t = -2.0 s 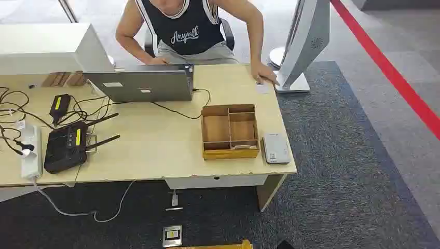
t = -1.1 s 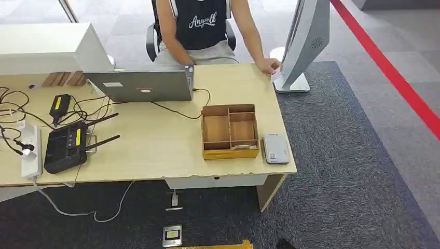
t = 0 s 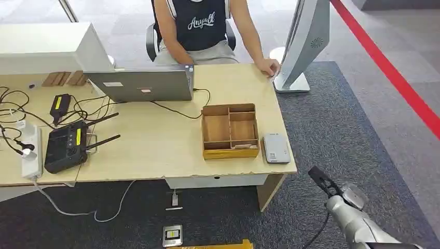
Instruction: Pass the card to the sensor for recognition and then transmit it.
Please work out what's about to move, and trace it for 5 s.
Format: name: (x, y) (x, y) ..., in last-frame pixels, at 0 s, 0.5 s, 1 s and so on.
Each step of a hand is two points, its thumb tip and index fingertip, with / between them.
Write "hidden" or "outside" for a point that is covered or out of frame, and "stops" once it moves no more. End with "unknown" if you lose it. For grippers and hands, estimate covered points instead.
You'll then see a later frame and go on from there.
white ID card: (272, 77) (274, 74) (272, 72) (265, 72) (267, 50) (259, 64) (258, 75) (262, 74) hidden hidden hidden
robot hand: (342, 193)/(348, 186) (368, 172)/(376, 163) (393, 154)/(401, 144) (399, 88)/(408, 67) (311, 61)/(315, 26) (269, 68)/(273, 36) (259, 73)/(261, 46) (262, 72)/(264, 54) (266, 72)/(268, 57) (269, 77)/(271, 63) (271, 84)/(273, 72)
human hand on the right: (270, 74)/(276, 71) (274, 69)/(280, 64) (269, 69)/(276, 67) (261, 69)/(267, 68) (263, 46)/(270, 45) (256, 58)/(262, 58) (253, 70)/(259, 70) (255, 71)/(261, 71) (250, 73)/(257, 76) (249, 77)/(255, 81) (252, 82)/(258, 85)

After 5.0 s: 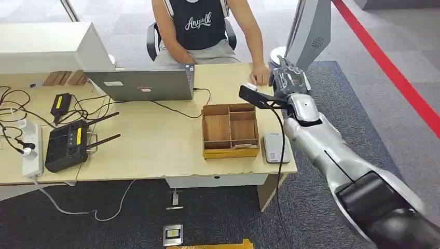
robot hand: (271, 84)/(273, 72) (268, 101)/(271, 89) (266, 118)/(269, 106) (265, 129)/(268, 117) (266, 131)/(270, 118) (268, 133)/(272, 120) (273, 135)/(278, 122) (281, 139)/(286, 127) (283, 140)/(289, 128) (281, 138)/(288, 126) (279, 108)/(285, 95)

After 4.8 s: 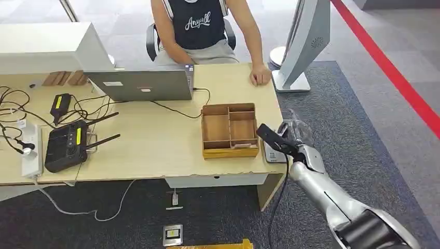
white ID card: hidden hidden hidden hidden hidden (258, 74) (253, 79) stops
robot hand: (278, 136)/(285, 123) (280, 67)/(287, 53) (274, 52)/(283, 34) (261, 60)/(266, 44) (254, 69)/(258, 49) (261, 75)/(265, 46) (253, 82)/(250, 52) (247, 120)/(235, 85) (247, 136)/(231, 97) (242, 148)/(228, 108) (238, 158)/(226, 120)
human hand on the right: (252, 82)/(258, 85) (255, 74)/(263, 78) (257, 71)/(272, 53) (248, 69)/(260, 62) (245, 69)/(254, 69) (250, 72)/(258, 72) (254, 75)/(264, 80) (258, 79)/(270, 85) stops

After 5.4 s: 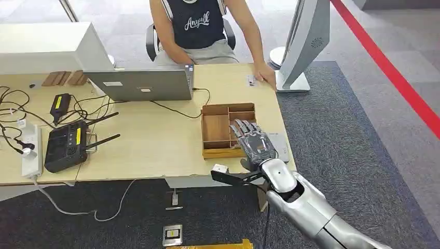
robot hand: (243, 162)/(231, 126) (243, 162)/(233, 125) (244, 162)/(235, 125) (242, 161)/(234, 123) (240, 160)/(232, 123) (241, 159)/(233, 123) (243, 155)/(237, 121) (244, 149)/(243, 119) (246, 143)/(248, 118) stops

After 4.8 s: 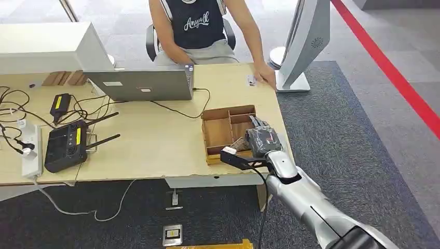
robot hand: (246, 141)/(250, 116) (248, 139)/(253, 115) (254, 129)/(257, 109) (256, 127)/(255, 110) (248, 139)/(243, 122) (240, 151)/(231, 133) (239, 154)/(230, 138) (240, 154)/(230, 138) (241, 152)/(233, 132) (246, 147)/(241, 112) (246, 147)/(242, 107)

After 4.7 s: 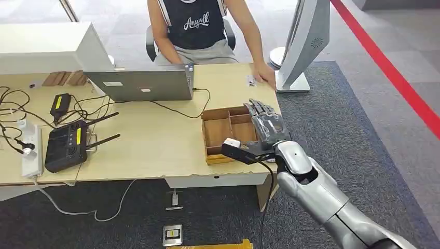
brown card: (239, 148) (239, 148) (239, 148) (239, 148) (239, 148) (239, 148) (240, 148) (240, 148) (241, 148) (241, 148) (246, 138)
robot hand: (247, 145)/(245, 104) (245, 149)/(240, 109) (243, 153)/(238, 114) (240, 158)/(235, 121) (237, 162)/(230, 125) (237, 162)/(230, 128) (238, 159)/(233, 128) (239, 155)/(237, 126) (241, 151)/(241, 125) (241, 151)/(242, 125) (244, 143)/(243, 129)

